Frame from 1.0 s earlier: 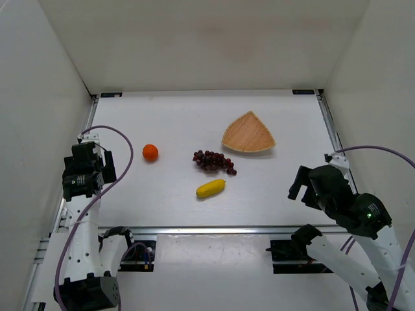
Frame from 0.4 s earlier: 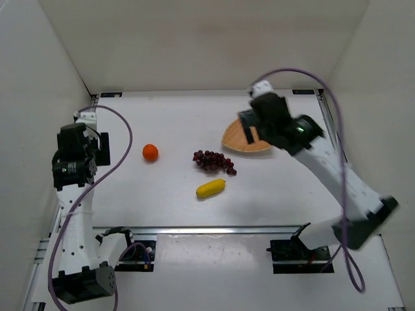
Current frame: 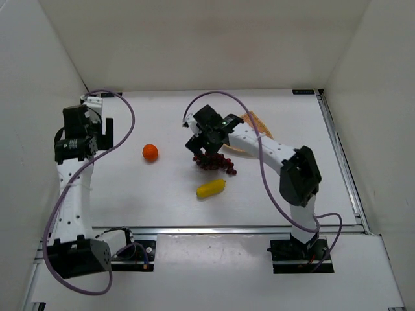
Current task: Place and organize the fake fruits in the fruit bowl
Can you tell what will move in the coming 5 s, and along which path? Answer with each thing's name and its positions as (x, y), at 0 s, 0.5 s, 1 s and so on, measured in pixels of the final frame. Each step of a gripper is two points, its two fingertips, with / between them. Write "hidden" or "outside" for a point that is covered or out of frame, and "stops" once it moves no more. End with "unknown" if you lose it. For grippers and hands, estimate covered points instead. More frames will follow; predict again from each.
dark red grape bunch: (214, 162) (214, 161) (212, 157) (263, 111) (252, 126) stops
orange: (150, 152) (150, 152) (150, 152) (150, 152) (150, 149) (152, 146) hidden hidden hidden (239, 134) (239, 134)
robot's left gripper: (80, 140)/(107, 141) (110, 149)/(132, 153) (116, 150)/(137, 155) (134, 146)/(152, 153) (142, 150)/(157, 157) (145, 149)/(157, 154) (177, 122)/(189, 131) (232, 129)/(239, 141) (223, 120)/(234, 137) (139, 108)/(161, 118) (123, 123)/(146, 131)
robot's right gripper: (204, 159)/(217, 143) (201, 166)/(213, 152) (204, 153)/(209, 148) (257, 104)/(264, 104) (244, 123)/(261, 121) (248, 123)/(270, 121) (261, 130)/(284, 130) (278, 140)/(302, 143) (270, 141)/(294, 143) (201, 194)/(214, 176) (201, 194)/(204, 173)

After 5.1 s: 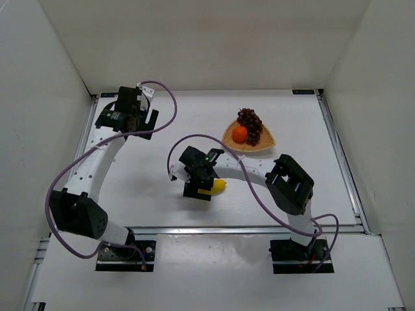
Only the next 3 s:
yellow oblong fruit: (211, 188) (211, 186) (256, 129) (262, 132) (265, 138) stops
robot's left gripper: (123, 125)/(146, 132) (123, 129)/(145, 136) (117, 143)/(139, 149) (115, 146)/(137, 151) (108, 145)/(131, 148) (94, 142)/(118, 140) (93, 148)/(118, 143)
robot's right gripper: (204, 198)/(206, 177) (207, 190)/(211, 181) (251, 126)/(261, 125) (258, 128)/(270, 130) (270, 122)/(292, 128) (296, 162)/(317, 173) (298, 165)/(320, 177)

